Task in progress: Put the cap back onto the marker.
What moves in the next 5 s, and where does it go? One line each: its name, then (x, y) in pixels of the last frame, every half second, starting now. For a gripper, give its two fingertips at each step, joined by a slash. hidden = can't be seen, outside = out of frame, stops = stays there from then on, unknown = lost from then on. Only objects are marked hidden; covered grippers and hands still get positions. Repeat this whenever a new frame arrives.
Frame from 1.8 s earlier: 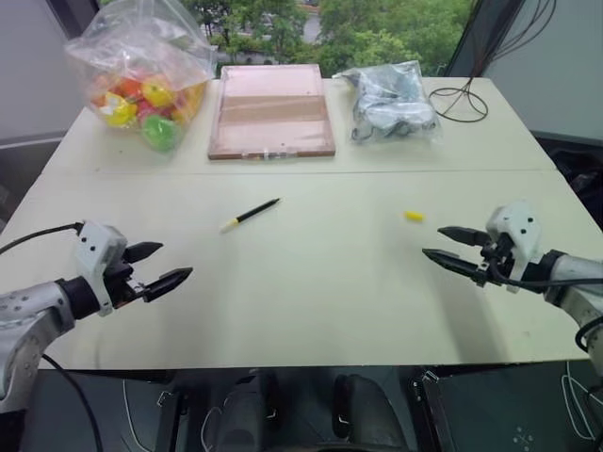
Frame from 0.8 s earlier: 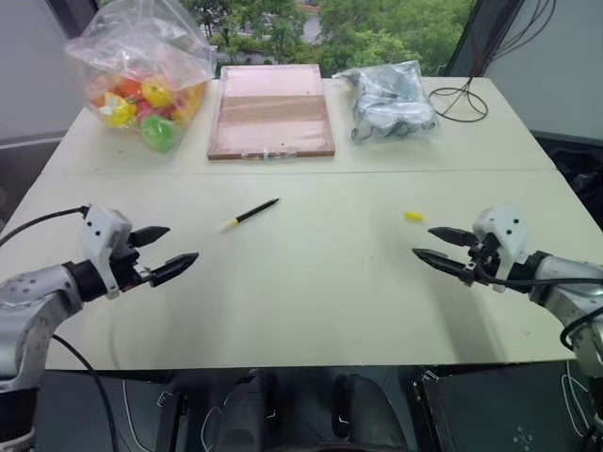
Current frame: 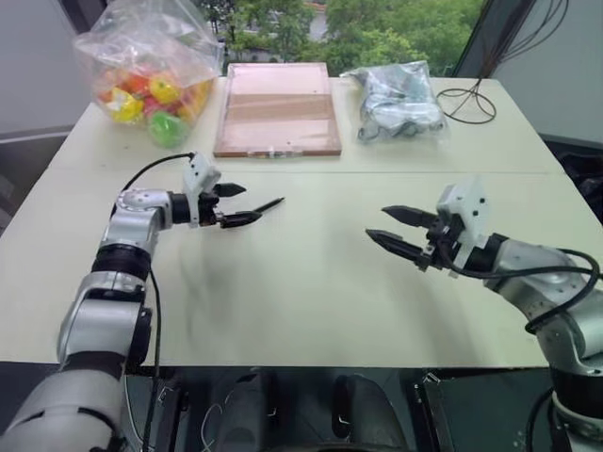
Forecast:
black marker with yellow end: (255, 213) (255, 213) (255, 214) (252, 217) (246, 199) (249, 223) (241, 232) (237, 231) (236, 228) (242, 201) (301, 194)
yellow marker cap: hidden hidden (420, 217) hidden (417, 217) (414, 216) (414, 216) (410, 216) (409, 217) (386, 194) (362, 188)
left gripper: (247, 189)/(263, 215) (257, 194)/(275, 217) (264, 198)/(280, 217) (265, 206)/(270, 215) (262, 191)/(264, 197) (266, 215)/(268, 221) (259, 223)/(260, 230) (255, 223)/(256, 229) (254, 220)/(255, 227) (260, 193)/(261, 200) (317, 186)/(318, 193)
right gripper: (381, 209)/(366, 230) (380, 212)/(363, 232) (382, 213)/(364, 232) (390, 209)/(371, 227) (443, 197)/(423, 213) (443, 202)/(427, 218) (423, 212)/(410, 227) (413, 215)/(406, 223) (412, 215)/(406, 221) (388, 190)/(384, 199) (364, 184)/(362, 194)

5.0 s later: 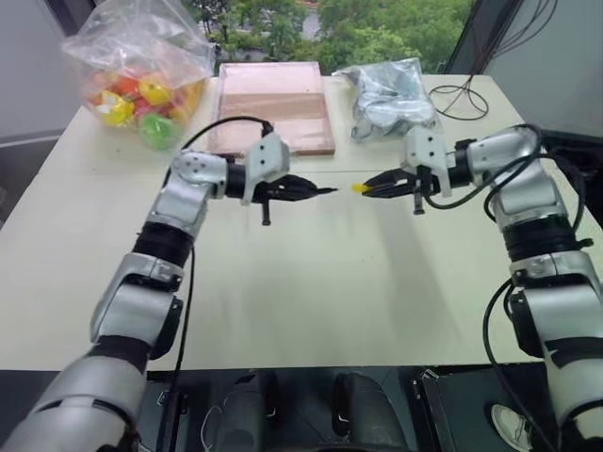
black marker with yellow end: (301, 194) (305, 196) (306, 196) (304, 195) (302, 194) (304, 198) (301, 202) (294, 204) stops
yellow marker cap: (362, 188) (357, 190) (355, 190) (355, 191) (351, 192) (349, 199) (343, 206) (334, 207) (331, 202) (330, 207) (330, 208)
left gripper: (317, 186)/(318, 193) (322, 189)/(323, 196) (322, 189)/(323, 196) (320, 188)/(321, 195) (320, 187)/(321, 195) (322, 193)/(322, 200) (320, 199)/(320, 206) (314, 201)/(314, 207) (311, 198)/(311, 204) (313, 202)/(312, 208) (314, 202)/(313, 209)
right gripper: (364, 184)/(362, 194) (360, 186)/(358, 195) (358, 186)/(356, 196) (358, 187)/(356, 197) (355, 187)/(352, 198) (351, 194)/(349, 204) (344, 201)/(342, 210) (336, 202)/(334, 211) (333, 199)/(331, 208) (333, 203)/(331, 213) (333, 203)/(331, 214)

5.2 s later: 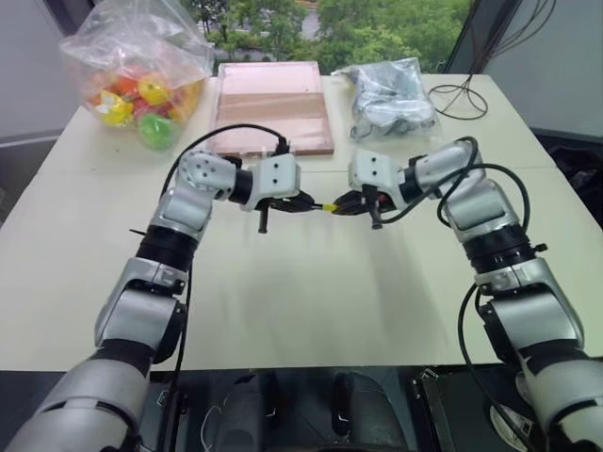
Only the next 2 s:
black marker with yellow end: (291, 204) (291, 205) (285, 202) (236, 217) (211, 228)
yellow marker cap: (331, 207) (331, 208) (323, 203) (260, 202) (224, 203)
left gripper: (315, 202)/(314, 208) (315, 202)/(314, 209) (306, 199)/(306, 205) (248, 208)/(251, 212) (217, 214)/(222, 218)
right gripper: (334, 202)/(332, 213) (334, 203)/(332, 214) (352, 172)/(351, 200) (391, 152)/(375, 173) (414, 140)/(390, 156)

